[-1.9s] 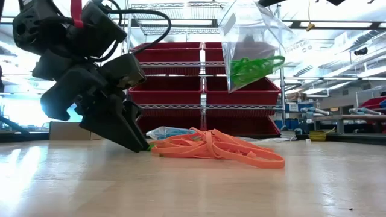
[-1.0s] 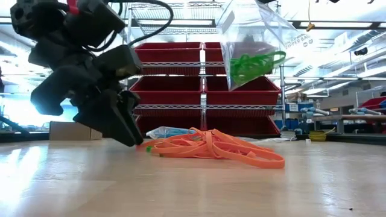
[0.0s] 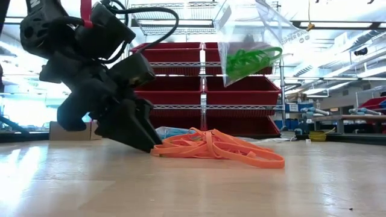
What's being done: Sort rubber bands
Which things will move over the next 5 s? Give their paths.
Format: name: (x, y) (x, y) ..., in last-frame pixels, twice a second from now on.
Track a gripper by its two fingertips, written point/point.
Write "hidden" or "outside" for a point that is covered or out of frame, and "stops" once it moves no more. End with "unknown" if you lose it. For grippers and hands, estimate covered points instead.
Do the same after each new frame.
clear zipper bag: (254, 36) (251, 33) (248, 32) (241, 39) (235, 43) (229, 47) (226, 48) (236, 42) (246, 35) (242, 41) (238, 48)
green rubber band: hidden hidden (151, 125) hidden hidden hidden (219, 73) (230, 66) (240, 58) (237, 66) (235, 75)
robot's left gripper: (162, 152)/(155, 156) (176, 164)/(174, 166) (153, 93)/(153, 94) outside outside (203, 10)/(202, 9) outside (161, 73)/(154, 73) (175, 129)/(170, 128) (186, 148)/(182, 148) (173, 107)/(173, 107)
robot's right gripper: outside outside outside (241, 2)/(241, 2) (226, 6)/(226, 6) (225, 6)/(225, 6) (232, 10)/(232, 10) outside outside outside outside

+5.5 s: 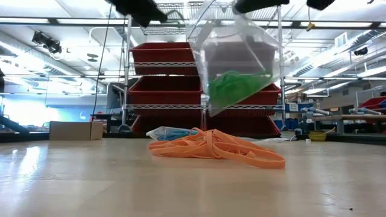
clear zipper bag: (234, 54) (224, 54) (225, 52) (230, 48) (240, 37) (250, 27) (254, 23) (253, 23) (254, 23) (240, 44) (226, 50)
green rubber band: (232, 83) (221, 81) (223, 80) (226, 76) (235, 63) (245, 50) (248, 46) (246, 46) (247, 47) (238, 71) (218, 79)
green rubber band: (174, 19) (196, 18) (211, 50) (224, 72) (233, 60) (242, 48) (245, 43) (244, 44) (245, 45) (235, 68) (216, 76)
green rubber band: hidden hidden hidden hidden hidden hidden hidden hidden (183, 123) (182, 44) (200, 12)
robot's left gripper: (165, 18)/(165, 18) (190, 9)/(190, 9) (197, 13)/(193, 7) (172, 5)/(167, 1) (171, 58)/(166, 56) (185, 124)/(183, 126) (192, 129)/(190, 128) (200, 147)/(196, 147) (181, 141)/(181, 141) (183, 34)/(183, 34) (206, 2)/(206, 2)
robot's right gripper: (235, 11)/(235, 11) (222, 6)/(222, 6) (223, 8)/(223, 8) (231, 0)/(231, 0) outside outside outside outside outside (242, 0)/(242, 0) (225, 7)/(225, 7)

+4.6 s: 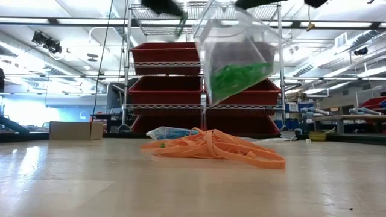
clear zipper bag: (236, 49) (226, 50) (226, 49) (226, 49) (226, 49) (227, 48) (228, 50) (229, 50) (230, 52) (232, 53) (228, 49)
green rubber band: (235, 77) (221, 78) (227, 76) (225, 78) (224, 77) (224, 76) (224, 77) (224, 78) (228, 80) (231, 81) (226, 78)
green rubber band: (233, 74) (218, 75) (224, 74) (222, 75) (221, 75) (221, 74) (221, 75) (222, 76) (225, 77) (228, 78) (224, 75)
green rubber band: (182, 25) (203, 15) (210, 21) (215, 33) (222, 59) (223, 59) (222, 62) (223, 64) (228, 67) (232, 69) (228, 69)
green rubber band: (164, 145) (164, 145) (164, 145) (164, 145) (164, 145) (164, 145) (164, 145) (166, 126) (172, 78) (177, 30) (198, 11)
robot's left gripper: (187, 18)/(187, 18) (210, 14)/(210, 14) (210, 17)/(209, 15) outside (177, 8)/outside (161, 49)/(152, 43) (175, 97)/(167, 96) (175, 139)/(166, 141) (166, 158)/(165, 159) (175, 61)/(175, 61) outside
robot's right gripper: (237, 6)/(237, 6) (223, 5)/(223, 5) (223, 6)/(223, 6) (223, 7)/(223, 7) (223, 7)/(223, 7) (226, 8)/(226, 8) (226, 7)/(226, 7) (226, 10)/(226, 10) (227, 12)/(227, 12) (227, 12)/(227, 12) (226, 8)/(226, 8)

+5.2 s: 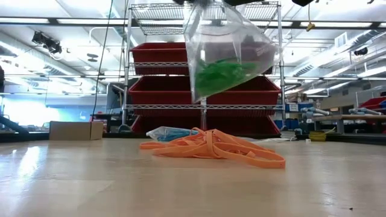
clear zipper bag: (226, 46) (229, 48) (229, 37) (228, 25) (221, 8) (218, 2) (220, 2) (222, 2) (212, 6) (199, 9) (193, 16)
green rubber band: (222, 75) (229, 77) (222, 63) (215, 48) (207, 26) (205, 19) (207, 19) (210, 19) (200, 24) (184, 27) (178, 33)
green rubber band: (220, 73) (227, 75) (220, 60) (214, 46) (206, 23) (204, 17) (206, 17) (209, 17) (199, 21) (184, 25) (178, 31)
green rubber band: (224, 68) (230, 70) (226, 56) (222, 41) (214, 18) (212, 11) (214, 11) (218, 11) (206, 19) (190, 25) (184, 32)
green rubber band: (210, 11) (227, 68) (217, 55) (208, 41) (199, 19) (197, 12) (198, 12) (200, 13) (191, 15) (180, 15) (176, 20)
robot's left gripper: (208, 3)/(208, 3) (206, 20)/(203, 19) (195, 12)/(191, 7) (172, 1)/outside (166, 4)/outside outside outside outside outside outside outside
robot's right gripper: (225, 4)/(225, 4) (226, 6)/(226, 6) (228, 3)/(228, 3) outside outside outside outside outside outside outside outside

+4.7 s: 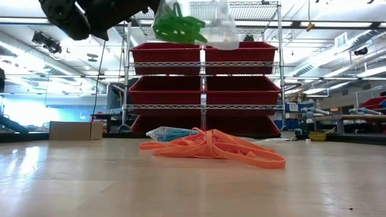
clear zipper bag: (194, 11) (192, 20) (201, 21) (210, 27) (211, 37) (212, 49) (212, 55) (205, 52) (200, 35) (200, 10) (201, 4)
green rubber band: (178, 27) (178, 36) (186, 40) (192, 48) (189, 57) (185, 68) (184, 75) (178, 71) (177, 52) (183, 25) (186, 20)
green rubber band: (178, 25) (178, 34) (186, 38) (192, 46) (189, 54) (185, 65) (184, 72) (178, 69) (177, 49) (182, 22) (185, 17)
green rubber band: (184, 26) (184, 36) (195, 38) (203, 44) (199, 53) (194, 67) (192, 75) (186, 72) (186, 53) (194, 26) (197, 21)
green rubber band: (176, 15) (177, 24) (185, 27) (190, 35) (189, 44) (187, 57) (189, 66) (186, 65) (186, 46) (192, 17) (194, 11)
robot's left gripper: outside outside outside outside (189, 5)/(189, 5) (193, 2)/(193, 2) (195, 21)/(195, 21) (190, 6)/(190, 6) outside outside outside
robot's right gripper: outside outside outside outside outside (271, 1)/(271, 1) (255, 11)/(254, 12) outside/(242, 1) outside outside outside

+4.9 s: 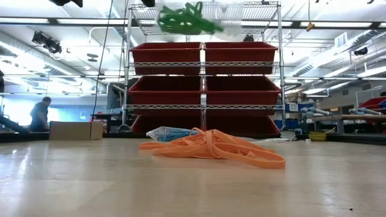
clear zipper bag: (201, 5) (200, 3) (204, 2) (208, 4) (212, 5) (218, 9) (222, 8) (224, 7) (226, 5) (226, 5) (215, 13)
green rubber band: (186, 21) (186, 17) (189, 17) (194, 18) (200, 20) (210, 33) (214, 31) (218, 26) (221, 21) (221, 19) (204, 30)
green rubber band: (185, 18) (185, 14) (188, 14) (193, 15) (199, 17) (209, 30) (213, 28) (217, 23) (220, 18) (220, 16) (203, 27)
green rubber band: (197, 22) (198, 17) (201, 16) (207, 18) (214, 20) (224, 28) (227, 25) (230, 20) (234, 15) (234, 13) (216, 27)
green rubber band: (194, 12) (193, 8) (196, 7) (200, 9) (206, 10) (214, 19) (217, 17) (220, 13) (222, 9) (222, 8) (208, 19)

